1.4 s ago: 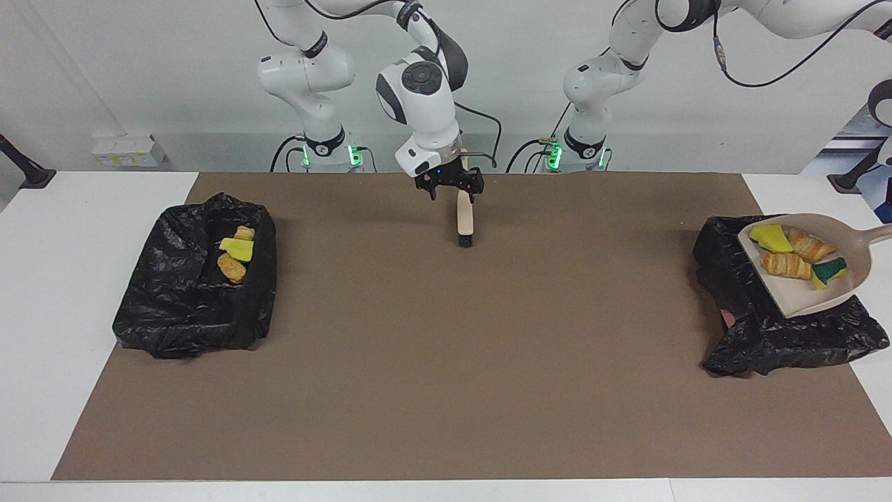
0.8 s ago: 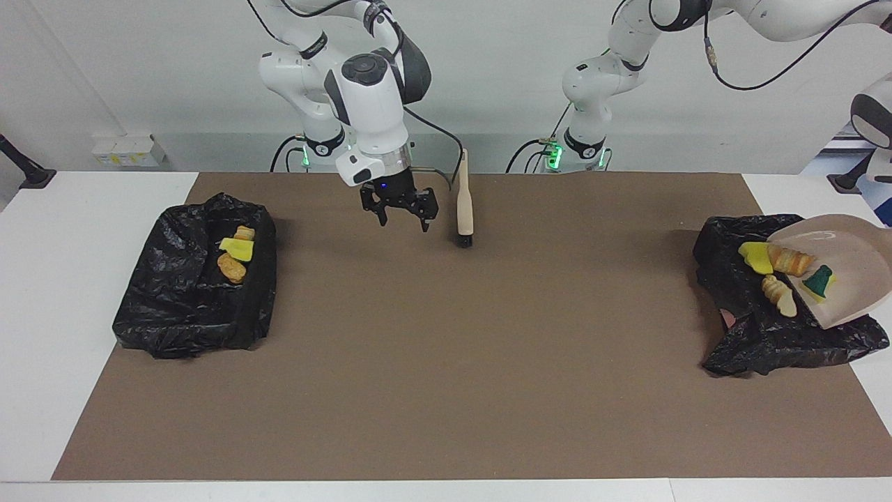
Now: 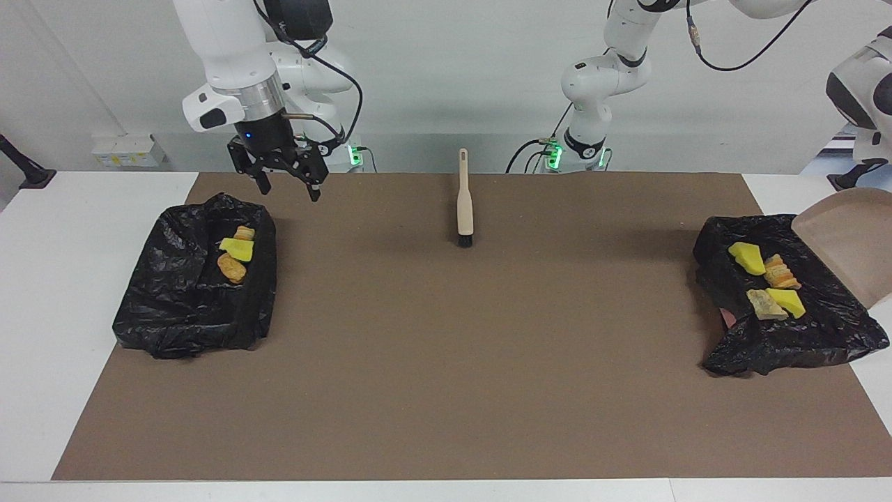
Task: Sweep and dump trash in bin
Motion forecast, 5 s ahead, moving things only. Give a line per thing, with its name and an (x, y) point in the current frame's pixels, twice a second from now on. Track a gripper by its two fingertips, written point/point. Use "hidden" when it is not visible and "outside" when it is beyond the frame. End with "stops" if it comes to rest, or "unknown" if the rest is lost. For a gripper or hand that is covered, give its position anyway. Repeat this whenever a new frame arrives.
beige dustpan: (857, 240) (807, 248) (738, 277) (661, 286) (566, 290) (492, 324) (476, 330) stops
robot's left gripper: outside (869, 183)/(885, 192) (772, 207)/(788, 213) (664, 217)/(679, 220) (557, 224)/(571, 225) (481, 263)/(494, 264) (459, 276)/(474, 276) (483, 273)/(520, 268) (541, 290)/(578, 282) (631, 279)/(672, 277) (687, 236)/(732, 238)
robot's right gripper: (270, 193)/(315, 199) (221, 161)/(271, 169) (217, 165)/(266, 174) stops

